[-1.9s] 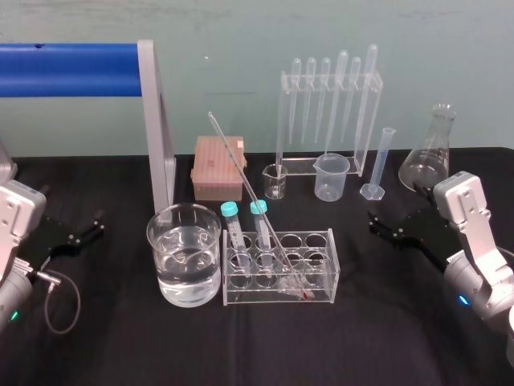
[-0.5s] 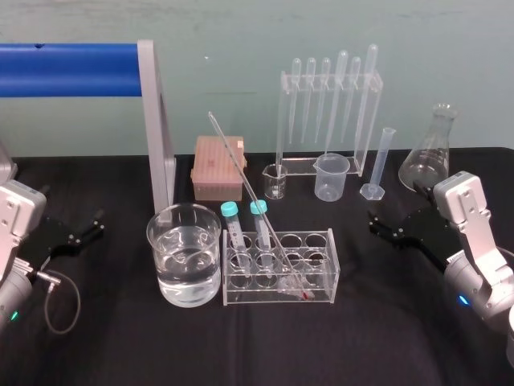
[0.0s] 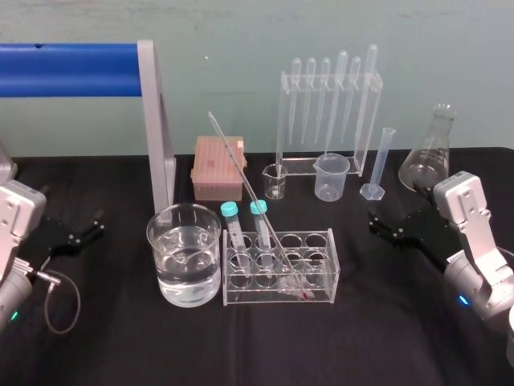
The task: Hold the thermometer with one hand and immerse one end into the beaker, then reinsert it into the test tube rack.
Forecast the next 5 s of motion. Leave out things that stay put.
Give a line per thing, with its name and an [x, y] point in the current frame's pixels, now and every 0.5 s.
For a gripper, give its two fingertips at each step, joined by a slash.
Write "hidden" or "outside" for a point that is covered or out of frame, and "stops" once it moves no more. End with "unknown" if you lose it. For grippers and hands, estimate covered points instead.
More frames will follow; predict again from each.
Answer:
glass thermometer with red bulb: [258, 205] [258, 205] [258, 205] [258, 205] [258, 205] [258, 205] [258, 205] [258, 205] [265, 181] [277, 122] [285, 60]
robot's right gripper: [369, 206]/[412, 183] [362, 190]/[403, 168] [295, 169]/[325, 140] [230, 182]/[257, 149] [210, 183]/[240, 156] [206, 172]/[236, 145] [208, 170]/[234, 147] [216, 164]/[228, 153] [223, 160]/[226, 158] [236, 103]/[239, 101] outside

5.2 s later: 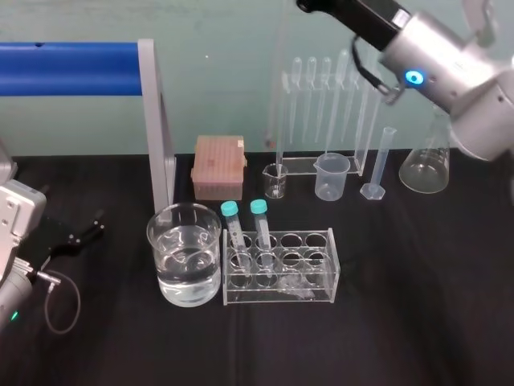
glass thermometer with red bulb: [280, 28] [175, 60] [164, 129] [173, 172] [175, 179] [175, 180] [175, 181] [173, 183] stops
robot's right gripper: outside outside [134, 83]/[136, 80] [144, 124]/[146, 121] [146, 130]/[148, 128] [145, 133]/[147, 130] [145, 133]/[147, 130] [143, 136]/[145, 133] [142, 138]/[144, 135] stops

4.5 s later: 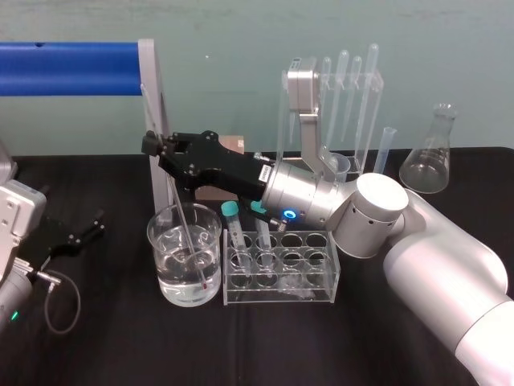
glass thermometer with red bulb: [172, 187] [173, 187] [173, 188] [173, 190] [173, 191] [173, 191] [172, 191] [172, 191] [171, 190] [173, 153] [221, 57]
robot's right gripper: [143, 139]/[145, 137] [144, 140]/[146, 138] [145, 141]/[147, 139] [144, 144]/[146, 141] [144, 145]/[146, 143] [143, 146]/[145, 143] [143, 146]/[145, 143] [143, 146]/[145, 143] [142, 147]/[144, 144] [139, 106]/[141, 103] outside

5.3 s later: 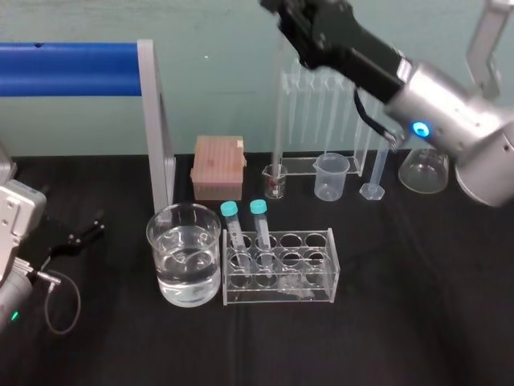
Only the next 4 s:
glass thermometer with red bulb: [279, 63] [292, 132] [281, 172] [271, 195] [269, 203] [261, 206] stops
robot's right gripper: outside [276, 89]/[279, 87] [258, 117]/[260, 115] [239, 150]/[241, 148] [237, 157]/[239, 155] [231, 160]/[240, 150] [227, 160]/[248, 136] [350, 101]/[393, 88] [361, 167]/[404, 157]

